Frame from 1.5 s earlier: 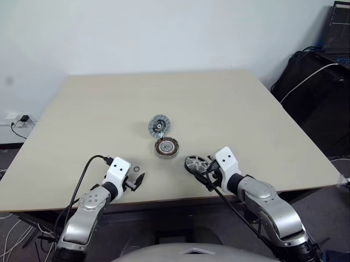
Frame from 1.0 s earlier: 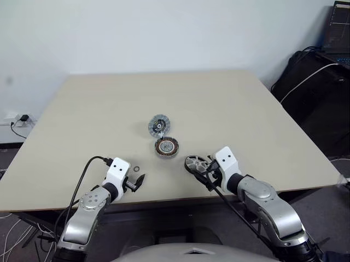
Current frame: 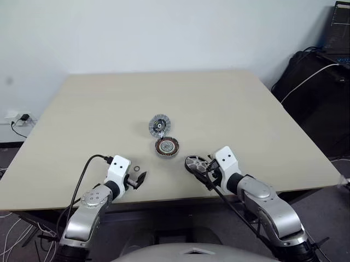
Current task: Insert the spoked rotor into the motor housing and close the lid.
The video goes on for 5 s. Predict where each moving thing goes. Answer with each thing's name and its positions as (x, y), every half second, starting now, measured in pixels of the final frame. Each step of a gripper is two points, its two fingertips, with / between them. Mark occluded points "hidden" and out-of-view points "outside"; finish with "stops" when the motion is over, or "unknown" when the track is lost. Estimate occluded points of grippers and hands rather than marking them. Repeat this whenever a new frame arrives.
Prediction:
small metal ring: (137, 169) hidden hidden hidden hidden hidden hidden (167, 146) hidden hidden hidden
left gripper: (147, 171)/(125, 166) (145, 170)/(130, 166) (143, 168)/(134, 166) (151, 159)/(146, 157) (172, 145)/(167, 143) (172, 144)/(168, 142) (179, 144)/(164, 139) (161, 143)/(155, 141) (150, 160)/(146, 160) (153, 168)/(149, 168) (154, 168)/(150, 168)
right gripper: (191, 170)/(208, 156) (190, 170)/(208, 156) (190, 169)/(208, 157) (188, 168)/(206, 154) (188, 167)/(205, 154) (188, 167)/(205, 154) (187, 166)/(205, 153) (181, 160)/(199, 148) (166, 147)/(177, 139) (156, 142)/(165, 136) (151, 140)/(160, 135)

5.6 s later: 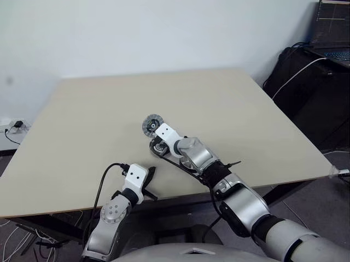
right gripper: (152, 142)/(161, 137) (152, 143)/(160, 138) (152, 144)/(159, 138) (152, 144)/(158, 138) (154, 141)/(160, 136) (170, 140)/(176, 136) (202, 148)/(207, 146) (203, 157)/(207, 157) (199, 156)/(202, 159) (194, 156)/(198, 161) (190, 154)/(193, 159)

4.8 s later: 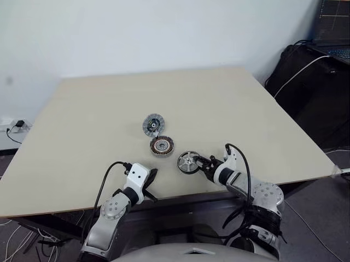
spoked rotor: (189, 163) (181, 154) (172, 145) (161, 142) (158, 142) (158, 143) (158, 144) (159, 144) (160, 145) stops
right gripper: (193, 157)/(196, 163) (185, 149)/(188, 154) (176, 141)/(179, 146) (165, 138)/(168, 144) (161, 138)/(164, 144) (161, 134)/(165, 146) (172, 124)/(176, 132) (156, 135)/(161, 140) (159, 138)/(163, 142) (162, 139)/(165, 143) (166, 128)/(170, 132)

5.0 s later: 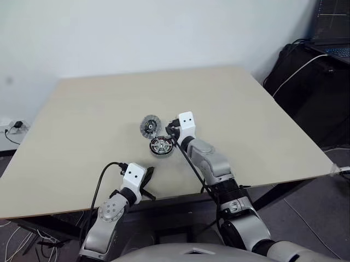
spoked rotor: (161, 146) (161, 146) (162, 146) (162, 146) (162, 146) (163, 146) (164, 146) (186, 151) (188, 157) (190, 162) (191, 166)
motor housing with copper coils: (161, 147) (161, 147) (162, 147) (162, 147) (162, 148) (163, 148) (164, 147) (186, 153) (188, 158) (190, 164) (191, 168)
round gray motor lid: (151, 127) (151, 127) (151, 127) (151, 127) (153, 126) (153, 126) (154, 126) (182, 129) (188, 134) (193, 139) (197, 142)
right gripper: (166, 128)/(170, 132) (155, 140)/(159, 138) (160, 142)/(163, 140) (163, 148)/(165, 141) (159, 155)/(161, 138) (161, 157)/(164, 136) (163, 157)/(165, 136) (183, 162)/(191, 143) (189, 165)/(196, 147) (194, 169)/(200, 152) (201, 175)/(204, 158)

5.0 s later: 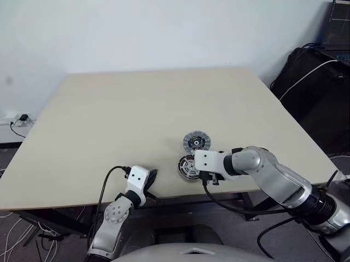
spoked rotor: (191, 166) (193, 167) (191, 167) (189, 163) (187, 161) (183, 160) stops
motor housing with copper coils: (191, 168) (193, 169) (191, 169) (189, 165) (187, 162) (183, 162) stops
round gray motor lid: (197, 142) (200, 143) (191, 143) (200, 142) (210, 148) (207, 148) (206, 151) (206, 154) (206, 155) (206, 155) (195, 154)
right gripper: (201, 175)/(204, 158) (197, 177)/(197, 158) (197, 179)/(195, 158) (186, 172)/(194, 155) (180, 170)/(194, 154) (172, 167)/(190, 154) (168, 160)/(189, 150) (180, 138)/(204, 131) (220, 138)/(249, 133) (210, 153)/(235, 146) (196, 158)/(214, 151)

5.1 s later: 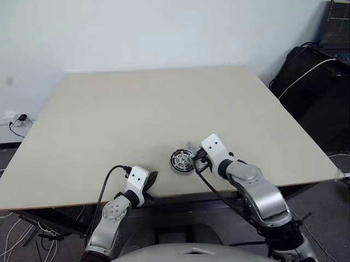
round gray motor lid: (192, 154) (184, 160) stops
right gripper: (194, 159)/(211, 151) (182, 158)/(194, 151) (181, 156)/(190, 150) (180, 159)/(189, 149) (177, 164)/(188, 149) (177, 165)/(184, 154) (180, 162)/(185, 154) (177, 166)/(189, 152) (179, 165)/(189, 152) stops

